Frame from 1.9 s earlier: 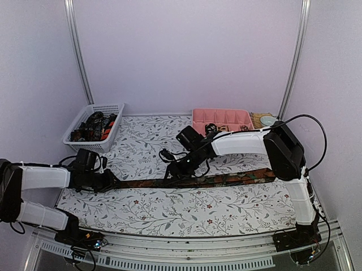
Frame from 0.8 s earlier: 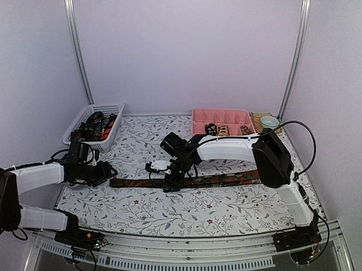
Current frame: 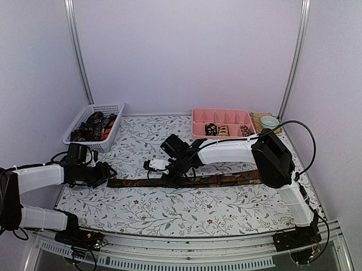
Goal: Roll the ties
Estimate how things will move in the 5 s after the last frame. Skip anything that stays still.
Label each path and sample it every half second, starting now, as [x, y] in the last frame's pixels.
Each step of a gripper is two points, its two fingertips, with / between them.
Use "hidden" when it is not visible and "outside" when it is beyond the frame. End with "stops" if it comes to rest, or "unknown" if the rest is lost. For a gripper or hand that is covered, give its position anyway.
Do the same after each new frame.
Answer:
robot's left gripper: [107, 180]/[116, 173] [106, 180]/[116, 174] [106, 181]/[116, 175] [106, 182]/[116, 175] [106, 183]/[116, 176] [106, 185]/[115, 178] [108, 186]/[115, 180] stops
robot's right gripper: [163, 188]/[165, 180] [165, 189]/[167, 178] [166, 190]/[169, 178] [166, 190]/[168, 180] [166, 190]/[169, 179] [168, 197]/[171, 184] [166, 189]/[171, 178] [172, 189]/[177, 176] [173, 192]/[177, 178] [172, 190]/[175, 179] [173, 189]/[176, 178]

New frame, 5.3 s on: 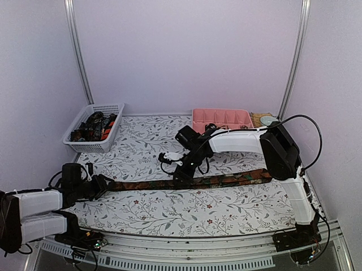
brown and green patterned tie: [199, 182] [199, 182] [199, 182] [198, 182] [203, 181] [208, 180] [218, 177] [225, 173] [229, 173] [231, 173] [232, 173]
robot's left gripper: [108, 188]/[114, 182] [110, 187]/[115, 183] [110, 187]/[112, 185] [110, 184]/[110, 184] [113, 179]/[113, 179] [120, 182]/[120, 182] [138, 179]/[138, 179] [147, 177]/[147, 177] [153, 175]/[153, 175] [156, 177]/[157, 176] [155, 178]/[160, 177]
robot's right gripper: [175, 184]/[179, 174] [175, 184]/[180, 174] [174, 184]/[179, 174] [152, 165]/[158, 164] [143, 166]/[147, 169] [180, 181]/[184, 184] [206, 177]/[211, 181] [187, 167]/[192, 170] [166, 167]/[170, 171] [162, 171]/[166, 176] [163, 176]/[167, 181]

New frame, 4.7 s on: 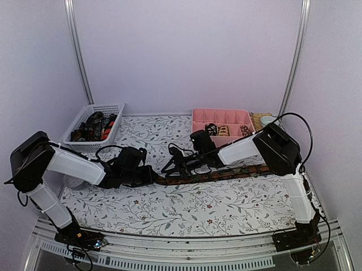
robot's left gripper: [156, 177]/[158, 176] [156, 178]/[161, 177] [159, 177]/[164, 176] [162, 179]/[165, 178] [164, 178]/[164, 178] [164, 178]/[167, 177] [163, 177]/[166, 176] [163, 179]/[165, 177] [163, 179]/[164, 178] [151, 176]/[162, 172] [148, 188]/[157, 185]
robot's right gripper: [162, 172]/[166, 177] [162, 175]/[166, 181] [162, 174]/[165, 180] [163, 177]/[167, 183] stops

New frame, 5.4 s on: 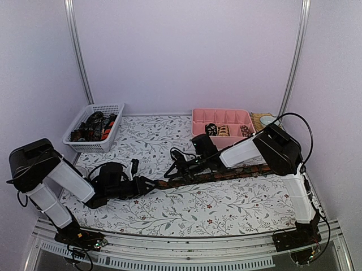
robot's left gripper: [153, 187]/[158, 185] [155, 187]/[157, 186] [156, 188]/[159, 186] [156, 187]/[160, 184] [154, 186]/[156, 183] [156, 187]/[157, 186] [161, 186]/[162, 184] [163, 185]/[164, 184] [156, 184]/[159, 180] [151, 185]/[161, 178] [152, 175]/[165, 171]
robot's right gripper: [164, 177]/[169, 182] [162, 180]/[167, 184] [160, 178]/[165, 182] [158, 177]/[163, 181] [159, 181]/[165, 186] [159, 181]/[164, 186] [159, 181]/[164, 186] [160, 183]/[163, 185] [162, 184]/[163, 185] [166, 185]/[167, 186] [167, 184]/[168, 185]

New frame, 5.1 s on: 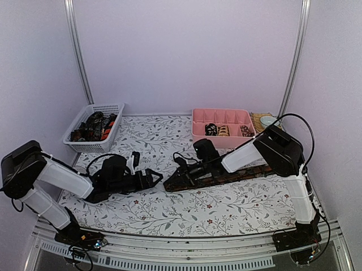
robot's left gripper: [150, 181]/[163, 177] [158, 188]/[171, 186] [156, 189]/[170, 186] [167, 191]/[178, 186] [173, 193]/[180, 187] [174, 192]/[181, 184] [176, 191]/[182, 184] [175, 191]/[179, 184] [175, 192]/[179, 185] [176, 191]/[178, 188] [175, 191]/[176, 190]
robot's right gripper: [168, 182]/[168, 183] [171, 182]/[172, 183] [178, 187]/[179, 188] [178, 187]/[179, 188] [179, 187]/[180, 187] [179, 186]/[180, 187] [179, 185]/[179, 186] [176, 182]/[177, 183] [177, 186]/[178, 187] stops

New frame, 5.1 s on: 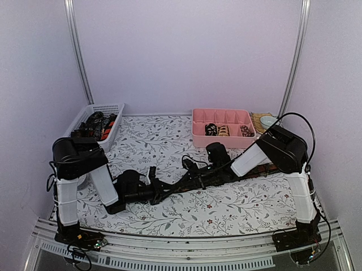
brown and green patterned tie: [240, 174] [239, 174] [236, 176] [229, 176] [225, 177] [223, 177] [222, 177] stops
robot's left gripper: [175, 190]/[176, 190] [173, 191]/[174, 191] [165, 191]/[165, 191] [156, 186]/[156, 186] [149, 184]/[149, 184] [147, 183]/[147, 183] [147, 183]/[147, 183] [146, 183]/[150, 183] [145, 184]/[152, 182] [146, 187]/[152, 183] [146, 187]/[149, 184]
robot's right gripper: [177, 185]/[178, 186] [176, 183]/[180, 187] [184, 176]/[191, 178] [182, 172]/[187, 172] [159, 172]/[162, 173] [153, 184]/[155, 184] stops

